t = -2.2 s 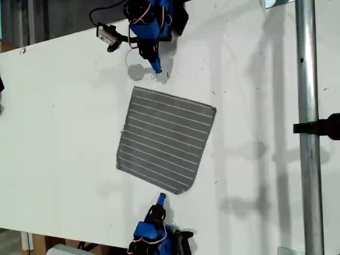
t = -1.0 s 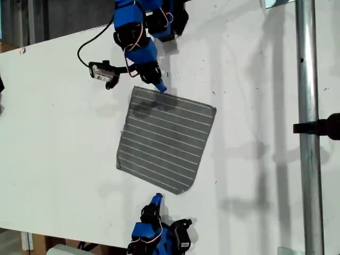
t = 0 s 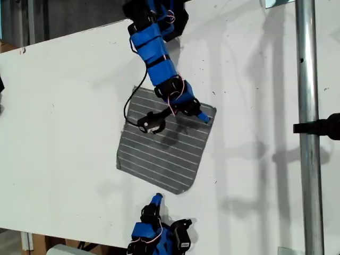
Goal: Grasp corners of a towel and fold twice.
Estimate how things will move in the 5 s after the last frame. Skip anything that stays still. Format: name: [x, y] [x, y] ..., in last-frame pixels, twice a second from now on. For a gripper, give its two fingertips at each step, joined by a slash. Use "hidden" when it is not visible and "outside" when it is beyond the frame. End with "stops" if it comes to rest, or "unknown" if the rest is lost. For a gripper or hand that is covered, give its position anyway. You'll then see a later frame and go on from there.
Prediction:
gray striped towel: [165, 139] [164, 138] [163, 138] [163, 138] [162, 138] [161, 138] [162, 141] [164, 144] [161, 143] [156, 141] [152, 141]
robot's left gripper: [159, 194]/[159, 194] [159, 194]/[159, 194] [155, 198]/[155, 197] [162, 188]/[163, 188] [176, 190]/[188, 183] [174, 190]/[183, 182] [177, 191]/[178, 190] [181, 190]/[181, 190] [149, 181]/[149, 181] [128, 176]/[128, 176] [144, 177]/[144, 177]
robot's right gripper: [196, 112]/[188, 102] [201, 110]/[193, 101] [200, 114]/[200, 113] [198, 114]/[198, 113] [198, 114]/[197, 114] [197, 114]/[197, 113] [197, 113]/[197, 113] [207, 112]/[207, 112] [163, 109]/[163, 109] [134, 104]/[134, 104] [160, 102]/[160, 102]

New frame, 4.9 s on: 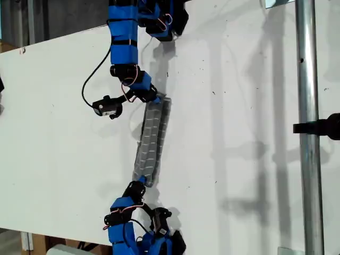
gray striped towel: [152, 140] [152, 141] [153, 140] [154, 140] [154, 140] [153, 140] [157, 120] [158, 120] [158, 124] [159, 129] [160, 131]
robot's left gripper: [141, 176]/[141, 176] [144, 182]/[146, 177] [137, 191]/[140, 182] [160, 192]/[160, 192] [161, 192]/[161, 192] [162, 192]/[162, 192] [162, 193]/[162, 192] [162, 193]/[162, 193] [162, 193]/[162, 193] [162, 193]/[162, 193] [162, 190]/[162, 190]
robot's right gripper: [156, 101]/[156, 100] [165, 103]/[161, 97] [148, 79]/[144, 68] [164, 72]/[165, 57] [167, 97]/[170, 80] [156, 105]/[159, 94] [156, 85]/[156, 84] [152, 96]/[152, 95] [151, 129]/[151, 128] [122, 139]/[122, 137] [140, 92]/[140, 92]

